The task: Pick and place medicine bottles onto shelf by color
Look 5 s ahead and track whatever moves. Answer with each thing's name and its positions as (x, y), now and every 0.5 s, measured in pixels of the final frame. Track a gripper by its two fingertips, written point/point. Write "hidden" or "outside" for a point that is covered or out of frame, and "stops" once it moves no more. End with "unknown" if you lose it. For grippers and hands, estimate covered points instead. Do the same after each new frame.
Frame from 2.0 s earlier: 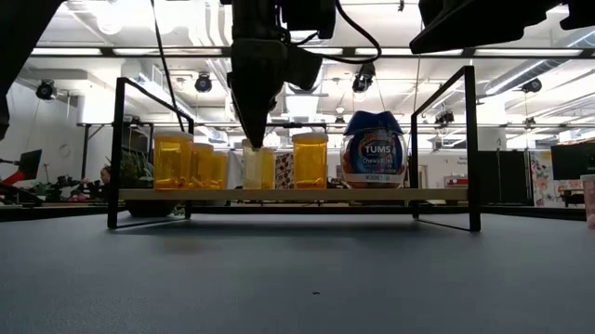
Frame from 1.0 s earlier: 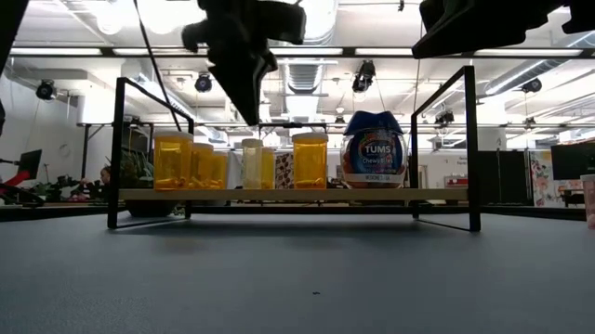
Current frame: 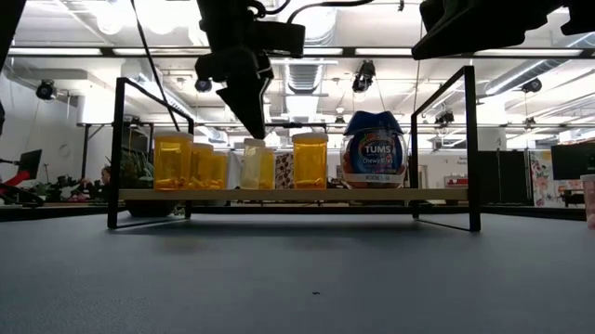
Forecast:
robot's left gripper: (259, 138)/(259, 138) (256, 120)/(256, 120) (248, 136)/(248, 136) (258, 134)/(258, 134) (257, 130)/(257, 130) (268, 120)/(268, 120) (290, 15)/(290, 15) (250, 11)/(250, 11) outside stops
robot's right gripper: (414, 54)/(414, 54) (414, 54)/(414, 54) (415, 55)/(414, 55) (415, 55)/(414, 55) (415, 55)/(414, 55) (415, 55)/(414, 55) (402, 19)/(401, 20) outside outside (539, 71)/(539, 71) (587, 137)/(588, 137)

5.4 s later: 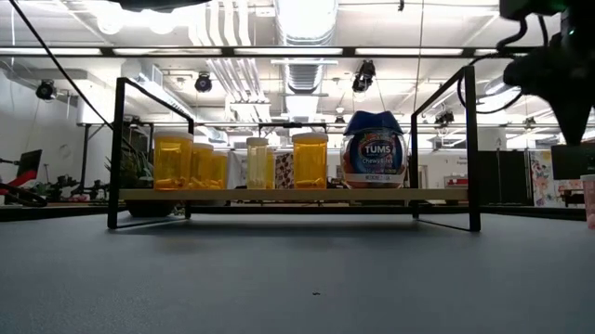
pink pill bottle: (593, 202) (593, 202) (592, 202) hidden hidden (496, 58) (426, 47) (356, 36) (331, 84) (305, 132) (289, 161)
robot's right gripper: (574, 145)/outside (571, 174)/outside (572, 194)/outside (573, 197)/(586, 194) (591, 157)/outside (486, 55)/(495, 58) (436, 18)/(444, 23) (352, 24)/(358, 29) (296, 106)/(302, 110) (287, 140)/(293, 144) (282, 147)/(289, 151)

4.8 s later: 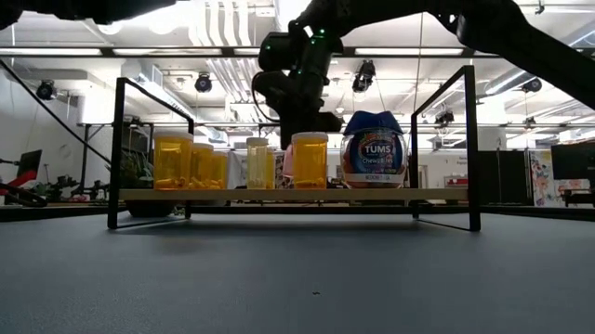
pink pill bottle: (290, 161) (288, 159) (284, 154) (277, 151) (271, 150) (271, 150) (271, 151) (271, 152) (271, 155) (268, 154) (262, 149)
robot's right gripper: (284, 148)/(291, 151) (280, 147)/(287, 150) (278, 146)/(285, 149) (269, 142)/(275, 146) (263, 140)/(268, 144) (263, 140)/(268, 144) (263, 140)/(268, 144) (262, 141)/(268, 144) (265, 151)/(270, 154) (262, 149)/(267, 152) (251, 138)/(255, 141)

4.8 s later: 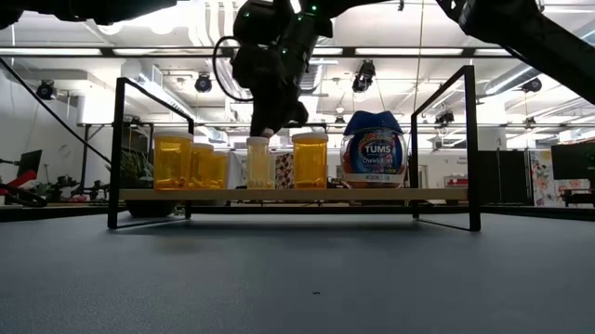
pink pill bottle: (263, 149) (261, 148) (258, 143) (257, 142) (266, 158) (269, 169) stops
robot's right gripper: (254, 139)/(258, 142) (253, 138)/(257, 142) (248, 128)/(252, 132) (249, 128)/(253, 132) (260, 151)/(265, 154) (260, 162)/(266, 165) (262, 149)/(271, 153) (269, 95)/(274, 101) (284, 90)/(284, 90) (284, 122)/(284, 122) (275, 143)/(275, 143)

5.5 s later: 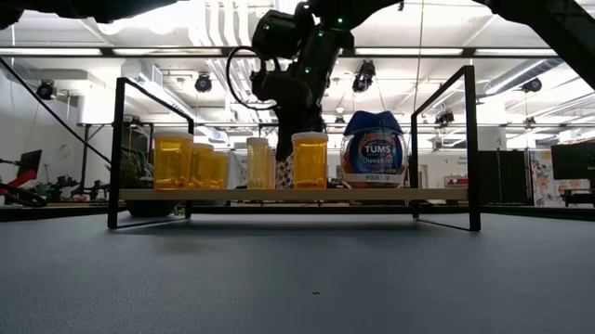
robot's right gripper: (277, 158)/(277, 158) (275, 156)/(275, 156) (275, 159)/(275, 159) (274, 164)/(274, 164) (278, 149)/(278, 149) (278, 129)/(278, 129) (267, 126)/(267, 126) (249, 138)/(249, 138) (245, 141)/(245, 141) (248, 132)/(248, 132) (270, 131)/(270, 131)

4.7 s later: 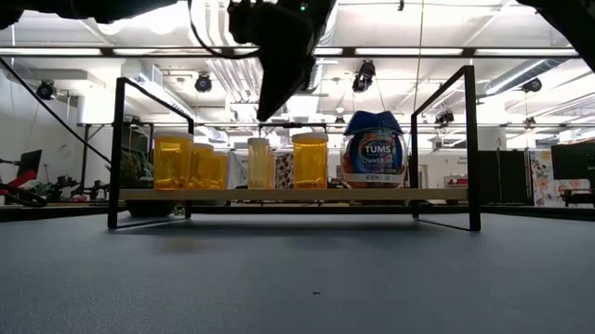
robot's right gripper: (257, 124)/(257, 124) (272, 138)/(272, 138) (268, 142)/(268, 142) (266, 142)/(266, 142) (264, 139)/(264, 139) (262, 122)/(262, 122) (261, 125)/(261, 125) (246, 112)/(246, 112) (255, 87)/(255, 87) (340, 59)/(340, 59) (407, 7)/(407, 7)

